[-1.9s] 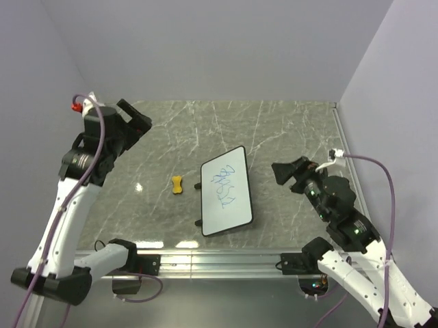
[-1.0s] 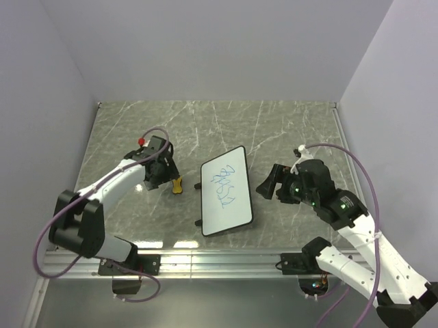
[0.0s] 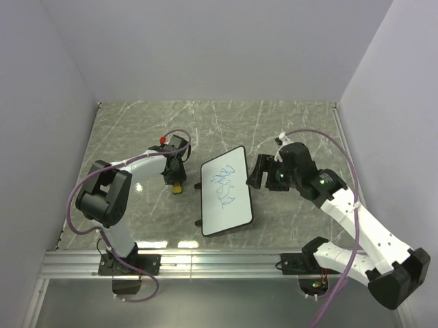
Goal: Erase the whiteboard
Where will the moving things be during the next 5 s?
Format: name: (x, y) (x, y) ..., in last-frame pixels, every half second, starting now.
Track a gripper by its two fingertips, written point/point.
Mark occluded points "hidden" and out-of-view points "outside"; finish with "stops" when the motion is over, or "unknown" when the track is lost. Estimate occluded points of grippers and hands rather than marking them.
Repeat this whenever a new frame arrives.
yellow bone-shaped eraser: (177, 184) (188, 182) (217, 182) (229, 181) (217, 172) (236, 166) (236, 170) (218, 174) (234, 194) (223, 194) (215, 181)
robot's left gripper: (174, 183)/(181, 181) (185, 178)/(192, 177) (213, 173)/(221, 172) (236, 178)/(243, 178) (216, 170)/(222, 168) (234, 161)/(240, 160) (241, 166)/(247, 164) (211, 172)/(217, 170) (241, 193)/(247, 193) (220, 192)/(226, 190) (214, 178)/(219, 176)
robot's right gripper: (247, 181)/(266, 183) (237, 167)/(254, 169) (242, 174)/(246, 174) (243, 171)/(244, 171) (245, 174)/(247, 174) (245, 176)/(248, 176) (245, 179)/(247, 179) (245, 178)/(248, 178) (248, 178)/(250, 179) (249, 178)/(252, 179) (251, 176)/(253, 176)

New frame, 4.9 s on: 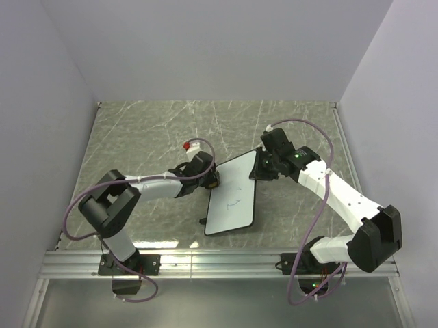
black-framed whiteboard: (232, 193) (233, 193) (233, 194) (235, 194) (237, 195) (236, 201) (234, 208) (233, 211) (233, 211) (231, 207) (231, 204)
yellow bone-shaped eraser: (214, 180) (226, 182) (233, 196) (233, 199) (252, 215) (261, 223) (251, 233) (231, 245) (223, 248) (214, 242) (209, 233)
wire stand with black feet: (227, 206) (226, 206) (226, 206) (228, 206) (231, 207) (231, 214) (230, 221) stops
robot's left gripper: (213, 179)/(219, 177) (226, 179)/(232, 178) (247, 199)/(253, 198) (226, 196)/(231, 194) (256, 211)/(263, 211) (252, 220)/(257, 218) (252, 228)/(257, 225) (225, 242)/(231, 239) (218, 244)/(223, 241) (212, 240)/(218, 237) (207, 228)/(214, 226)
robot's right gripper: (251, 177)/(254, 177) (252, 178)/(255, 178) (252, 179)/(255, 179) (253, 178)/(256, 178) (253, 177)/(257, 177) (250, 176)/(255, 177) (248, 176)/(248, 176) (237, 174)/(247, 174) (237, 184)/(247, 183) (235, 182)/(238, 182) (241, 181)/(243, 181)

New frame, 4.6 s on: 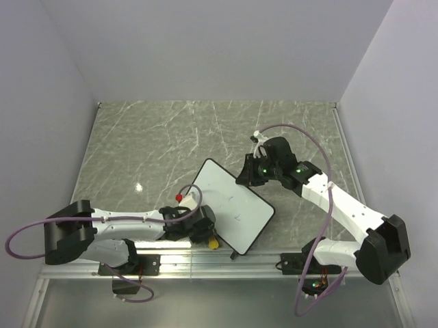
yellow bone-shaped eraser: (211, 240) (208, 231) (205, 222) (199, 215) (226, 192) (229, 197) (223, 196) (225, 190) (239, 200) (231, 190) (241, 206)
robot's left gripper: (208, 236)/(214, 233) (207, 226)/(214, 224) (203, 217)/(210, 217) (195, 210)/(201, 208) (223, 189)/(228, 187) (247, 183)/(251, 181) (222, 195)/(227, 193) (230, 184)/(236, 183) (244, 201)/(250, 200) (229, 190)/(234, 188) (245, 196)/(252, 196)
robot's right gripper: (237, 182)/(239, 182) (243, 181)/(245, 181) (247, 183)/(248, 183) (244, 182)/(245, 182) (247, 186)/(248, 186) (250, 191)/(251, 191) (250, 191)/(251, 191) (251, 192)/(252, 192) (252, 192)/(253, 193) stops

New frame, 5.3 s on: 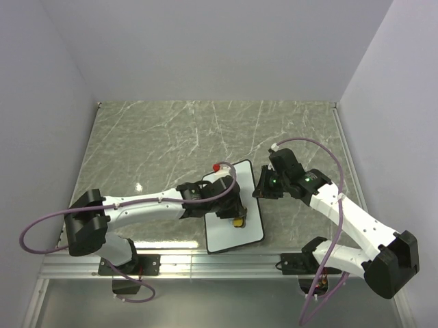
yellow bone-shaped eraser: (239, 218) (229, 213) (236, 226) (242, 227) (242, 230) (220, 239) (203, 228) (210, 223) (220, 218) (237, 213) (238, 213)
robot's left gripper: (238, 215)/(244, 215) (227, 213)/(232, 211) (235, 223)/(241, 222) (235, 224)/(240, 222) (243, 229)/(248, 226) (212, 238)/(218, 235) (196, 222)/(203, 219) (212, 219)/(218, 218) (216, 214)/(222, 212) (235, 210)/(240, 208) (240, 206)/(245, 204)
robot's right gripper: (254, 194)/(255, 194) (254, 193)/(256, 193) (256, 192)/(258, 192) (257, 191)/(258, 191) (258, 190)/(259, 190) (251, 185)/(252, 185) (246, 181)/(247, 181) (249, 183)/(249, 183) stops

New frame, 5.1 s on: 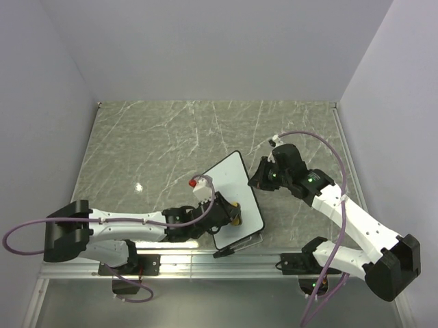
black-framed whiteboard: (232, 200) (233, 200) (233, 200) (233, 200) (233, 201) (230, 200) (227, 200) (227, 197) (237, 197) (238, 209) (241, 215)
yellow bone-shaped eraser: (235, 214) (226, 215) (231, 210) (237, 203) (243, 192) (208, 203) (168, 215) (163, 214) (163, 211) (166, 203) (184, 221)
robot's left gripper: (234, 211)/(239, 209) (223, 212)/(228, 210) (233, 205)/(239, 203) (211, 207)/(216, 204) (240, 189)/(246, 187) (216, 182)/(221, 180) (164, 210)/(170, 207) (159, 212)/(165, 208) (159, 209)/(164, 205) (162, 200)/(168, 197) (183, 216)/(189, 214)
robot's right gripper: (249, 183)/(249, 183) (252, 183)/(252, 183) (252, 183)/(253, 183) (251, 183)/(251, 183) (251, 183)/(251, 183) (245, 183)/(249, 184) (239, 180)/(242, 180) (237, 180)/(237, 180) (245, 168)/(245, 168) (253, 194)/(253, 194) (253, 198)/(253, 198)

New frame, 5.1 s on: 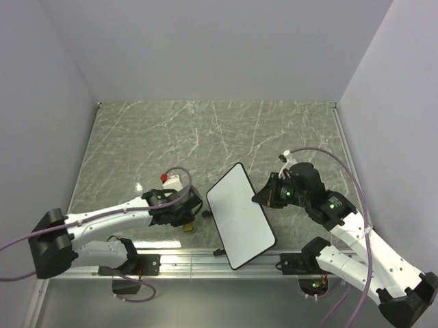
black-framed whiteboard: (241, 216) (242, 216) (231, 188) (242, 166) (242, 142) (246, 167) (242, 182) (244, 184) (242, 184) (238, 187) (238, 191)
yellow bone-shaped eraser: (187, 224) (203, 223) (206, 217) (213, 184) (192, 166) (174, 175) (163, 183) (158, 185) stops
wire stand with black feet: (233, 227) (235, 226) (237, 223) (239, 201) (239, 200) (239, 200) (236, 197) stops
robot's left gripper: (185, 219)/(191, 217) (200, 220)/(206, 219) (203, 214)/(209, 213) (209, 182)/(214, 179) (190, 162)/(195, 158) (165, 175)/(170, 172) (158, 176)/(163, 172) (151, 180)/(157, 177) stops
robot's right gripper: (254, 198)/(254, 198) (254, 199)/(254, 199) (240, 171)/(240, 171) (250, 147)/(250, 147) (250, 112)/(250, 112) (270, 171)/(270, 171) (264, 174)/(264, 174) (263, 170)/(263, 170) (259, 169)/(259, 169) (254, 177)/(254, 177) (253, 179)/(263, 186)

